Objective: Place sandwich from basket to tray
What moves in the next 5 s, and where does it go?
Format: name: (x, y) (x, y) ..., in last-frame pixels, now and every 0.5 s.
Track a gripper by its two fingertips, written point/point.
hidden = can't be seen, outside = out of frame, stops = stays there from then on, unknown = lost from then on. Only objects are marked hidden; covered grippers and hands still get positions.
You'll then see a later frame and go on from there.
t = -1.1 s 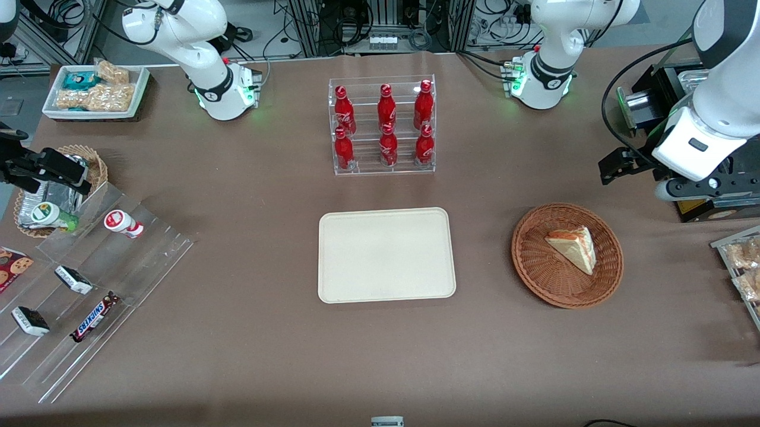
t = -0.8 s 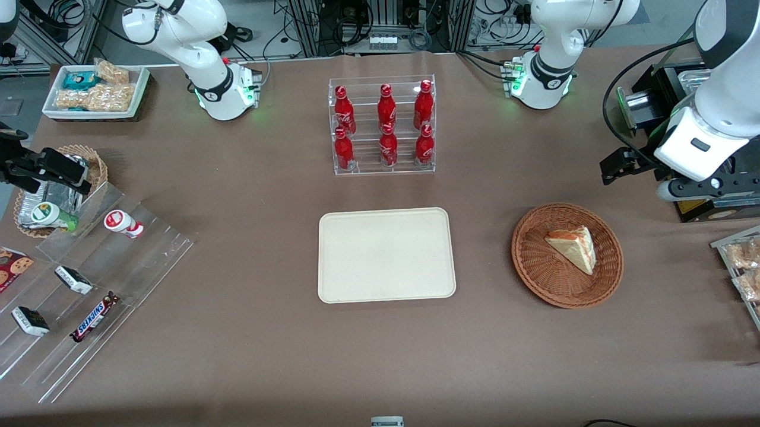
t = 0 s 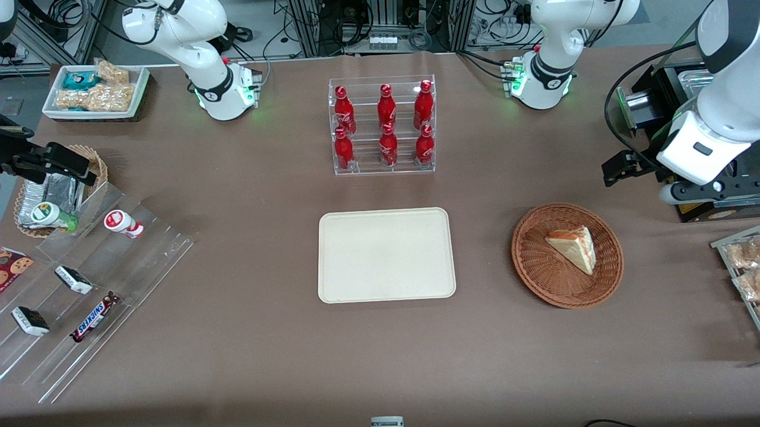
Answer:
wedge sandwich: (575, 248) (575, 248) (575, 248) (575, 248) (575, 248) (575, 248) (573, 250) (559, 261) (471, 263) (399, 263) (383, 257)
gripper: (608, 182)/(656, 177) (592, 204)/(636, 199) (603, 244)/(639, 235) (602, 249)/(634, 234) (586, 265)/(601, 237) (580, 251)/(589, 223) (577, 245)/(581, 232) (564, 253)/(567, 248) (465, 252)/(470, 249) (400, 248)/(404, 246) (382, 243)/(386, 241)

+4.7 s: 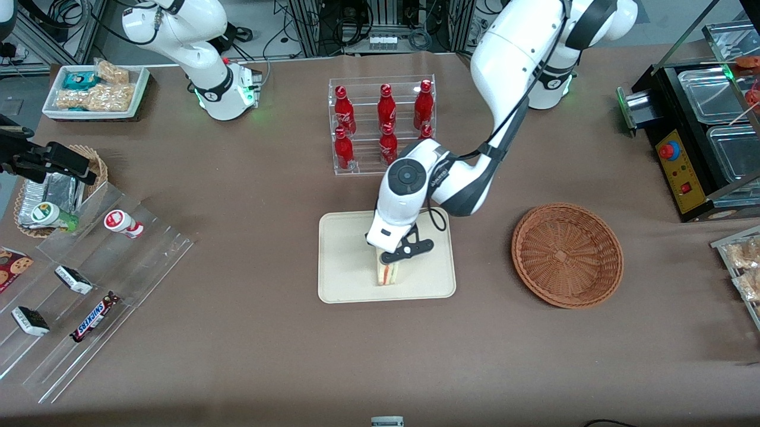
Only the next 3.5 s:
gripper: (386, 246)/(390, 245) (379, 240)/(385, 238) (371, 245)/(400, 235) (432, 245)/(467, 228) (515, 244)/(553, 231) (599, 196)/(644, 192) (620, 185)/(670, 188) (653, 184)/(704, 184)

